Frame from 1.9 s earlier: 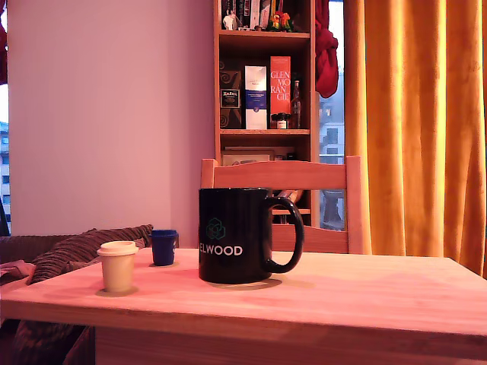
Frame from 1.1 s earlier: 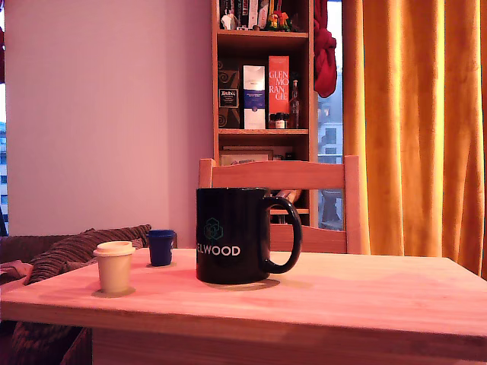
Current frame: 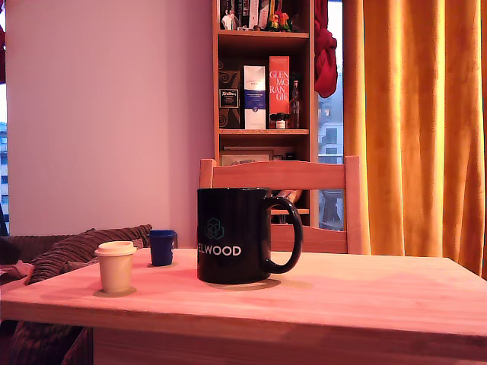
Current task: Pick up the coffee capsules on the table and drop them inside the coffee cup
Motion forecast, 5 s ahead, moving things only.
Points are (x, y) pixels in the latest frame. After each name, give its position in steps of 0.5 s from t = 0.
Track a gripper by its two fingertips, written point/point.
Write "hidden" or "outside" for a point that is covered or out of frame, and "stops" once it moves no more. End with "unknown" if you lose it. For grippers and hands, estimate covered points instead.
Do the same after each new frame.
white coffee capsule: (116, 267) (116, 267) (116, 267) (116, 267) (116, 267) (116, 267) (117, 250) (136, 182) (183, 137) (220, 101) hidden
gripper: (11, 256)/(11, 256) (9, 223)/(36, 219) (30, 230)/(60, 233) (59, 249)/(89, 254) (103, 281)/(130, 286) (116, 271)/(139, 274) (120, 273)/(133, 275) (137, 177)/(148, 175) (175, 124)/(186, 116) (229, 134)/(241, 126) (240, 174)/(253, 169)

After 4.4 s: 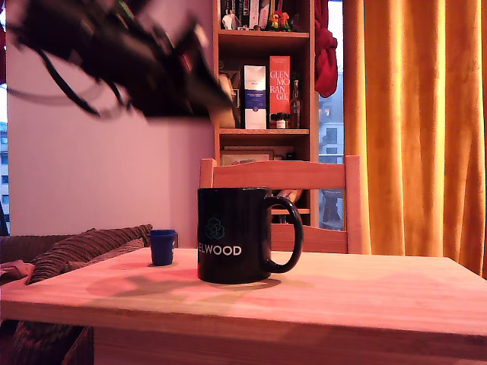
gripper: (223, 111)/(235, 104) (239, 175)/(253, 169) (239, 176)/(252, 171) (228, 183)/(261, 171) (236, 169)/(254, 161) (212, 131)/(213, 131) (163, 150)/(163, 149) (115, 210)/(115, 210) (114, 211)/(114, 211) (110, 205)/(128, 202) (125, 225)/(156, 225)

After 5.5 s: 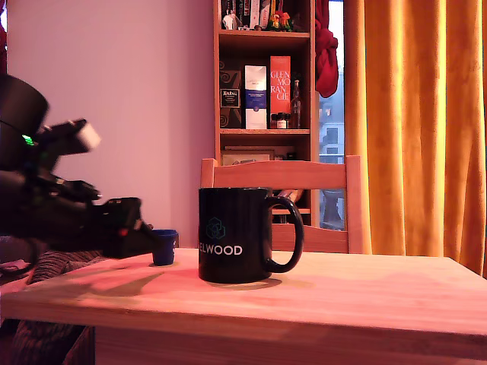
blue coffee capsule: (163, 247) (163, 247) (163, 247) (164, 247) (154, 183) (169, 124) (216, 101) (232, 128) (233, 168) (233, 169) hidden
gripper: (130, 245)/(160, 246) (158, 249)/(186, 249) (159, 259)/(186, 258) (166, 261)/(178, 261) (156, 188)/(168, 185) (159, 140)/(170, 135) (222, 118)/(235, 112) (236, 178)/(250, 174) (234, 188)/(248, 184) (228, 190)/(255, 182) (225, 186)/(262, 173)

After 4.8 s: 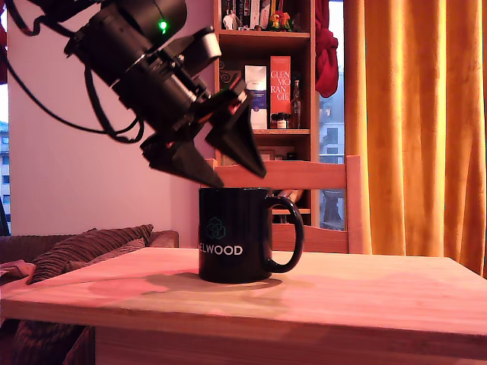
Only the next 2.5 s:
gripper: (223, 188)/(265, 175) (230, 136)/(248, 128) (210, 73)/(211, 73) (166, 87)/(166, 87) (35, 107)/(35, 107) outside

